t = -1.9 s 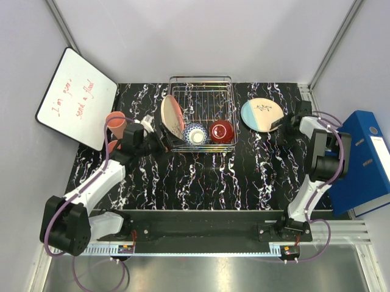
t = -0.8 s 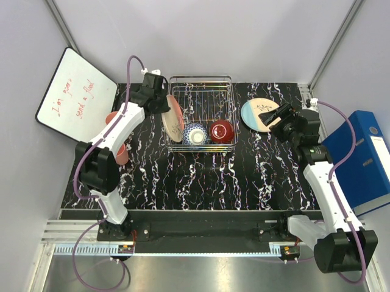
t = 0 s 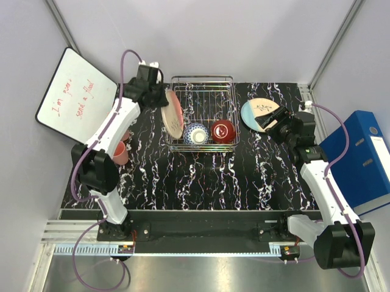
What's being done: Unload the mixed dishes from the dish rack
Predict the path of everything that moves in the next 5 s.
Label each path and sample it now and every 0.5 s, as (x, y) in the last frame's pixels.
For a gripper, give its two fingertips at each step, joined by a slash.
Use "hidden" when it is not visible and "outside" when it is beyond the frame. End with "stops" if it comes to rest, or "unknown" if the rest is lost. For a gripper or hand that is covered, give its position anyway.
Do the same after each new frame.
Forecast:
pink and cream plate: (172, 114) (183, 108) (192, 102) (201, 101) (206, 106) (211, 111) (229, 107) (257, 90) (262, 96) (262, 104) (263, 110)
robot's left gripper: (165, 103)/(167, 102) (171, 96)/(173, 96) (174, 91)/(175, 90) (182, 95)/(183, 94) (194, 106)/(195, 105) (194, 103)/(195, 102) (186, 90)/(191, 80) (170, 106)/(176, 94) (163, 127)/(170, 116) (163, 136)/(171, 125) (166, 140)/(174, 129)
robot's right gripper: (257, 118)/(266, 128) (256, 118)/(265, 128) (248, 115)/(256, 123) (238, 108)/(241, 116) (226, 104)/(227, 107) (226, 104)/(226, 105) (223, 117)/(224, 117) (277, 83)/(277, 85) (277, 99)/(277, 100) (277, 103)/(278, 104) (277, 110)/(278, 112)

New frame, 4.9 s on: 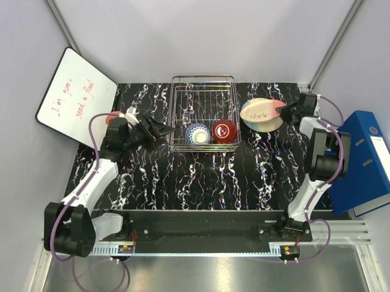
pink and cream plate: (263, 111) (262, 108) (262, 107) (261, 112) (262, 118) (266, 122) (268, 123) stops
blue and cream plate: (262, 115) (262, 115) (262, 115) (262, 115) (264, 118) (266, 122) (268, 123) stops
robot's left gripper: (165, 140)/(173, 129) (169, 142)/(177, 131) (172, 145)/(180, 134) (174, 147)/(183, 136) (175, 147)/(184, 137) (176, 148)/(185, 137) (176, 148)/(185, 138) (177, 149)/(186, 138) (178, 149)/(187, 139) (174, 146)/(185, 138) (173, 147)/(184, 139)
robot's right gripper: (277, 110)/(278, 111) (276, 107)/(277, 109) (276, 108)/(277, 109) (276, 112)/(277, 115) (272, 120)/(275, 129) (279, 123)/(286, 135) (287, 132)/(288, 134) (286, 123)/(294, 135) (289, 123)/(294, 131) (266, 137)/(266, 137) (267, 155)/(267, 155)

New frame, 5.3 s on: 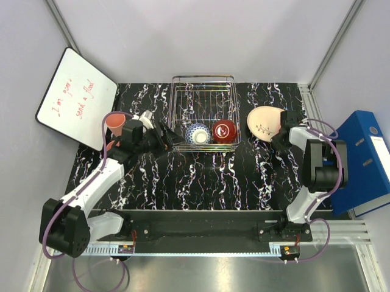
pink and cream plate: (271, 124) (269, 117) (268, 110) (266, 105) stops
robot's left gripper: (173, 148)/(185, 140) (174, 149)/(185, 141) (174, 149)/(185, 141) (173, 149)/(185, 140) (169, 139)/(183, 132) (172, 122)/(188, 119) (178, 126)/(193, 124) (184, 130)/(197, 128) (193, 133)/(201, 131) (202, 133)/(202, 132) (201, 135)/(202, 135)
robot's right gripper: (275, 147)/(275, 147) (276, 138)/(276, 138) (278, 128)/(278, 128) (276, 125)/(276, 125) (271, 110)/(278, 118) (249, 117)/(256, 122) (247, 125)/(253, 129) (245, 126)/(251, 131) stops

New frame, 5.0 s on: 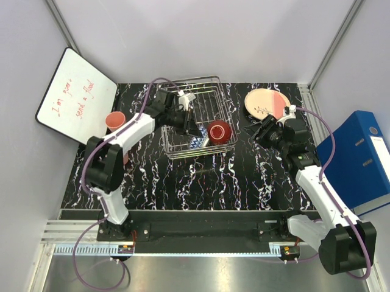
blue patterned bowl with orange interior: (199, 137) (186, 120) (194, 135) (194, 153) (204, 171) (209, 172) (213, 170) (215, 169) (221, 158) (251, 142) (273, 134)
robot's left gripper: (201, 135)/(202, 135) (193, 120)/(193, 121) (201, 151)/(201, 152) (201, 176)/(201, 177) (206, 192)/(206, 193) (210, 188)/(210, 188) (213, 187)/(213, 188) (213, 186)/(213, 187) (207, 154)/(213, 178) (158, 121)/(183, 131) (154, 130)/(179, 134)
robot's right gripper: (243, 129)/(249, 133) (244, 129)/(250, 133) (246, 128)/(252, 133) (244, 132)/(251, 136) (238, 145)/(245, 147) (227, 165)/(235, 165) (221, 171)/(230, 171) (224, 172)/(224, 172) (230, 166)/(230, 166) (277, 140)/(277, 140) (282, 144)/(282, 144)

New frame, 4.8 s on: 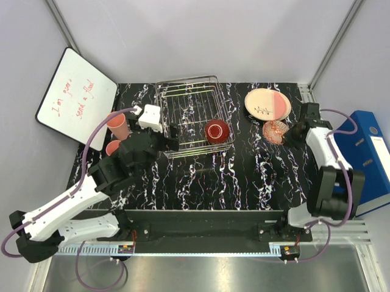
robot's left gripper: (153, 123)/(178, 128) (154, 132)/(179, 136) (157, 134)/(181, 138) (162, 126)/(186, 131) (188, 103)/(207, 105) (208, 108)/(220, 110) (201, 123)/(214, 125) (204, 126)/(215, 126) (206, 125)/(216, 126) (203, 113)/(214, 115) (208, 119)/(219, 121)
robot's right gripper: (284, 143)/(284, 143) (280, 146)/(280, 146) (276, 143)/(282, 150) (281, 115)/(289, 127) (246, 113)/(256, 121) (242, 120)/(252, 127) (238, 125)/(247, 132) (237, 127)/(247, 135) stops

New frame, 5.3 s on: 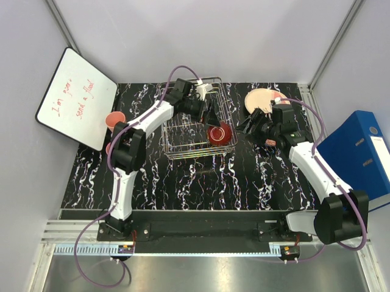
dark red bowl: (219, 133) (220, 134) (223, 138) (224, 140) (221, 136) (213, 125) (207, 118) (198, 113) hidden hidden (175, 111)
wire dish rack: (197, 118) (198, 119) (201, 121) (202, 124) (200, 123) (195, 120) (190, 116) (188, 114) stops
robot's left gripper: (210, 123)/(220, 125) (211, 128)/(220, 131) (214, 131)/(220, 133) (216, 134)/(221, 136) (213, 132)/(219, 133) (204, 118)/(213, 120) (197, 113)/(207, 116) (190, 106)/(201, 110) (183, 108)/(196, 116) (176, 110)/(186, 119) (178, 110)/(186, 117)

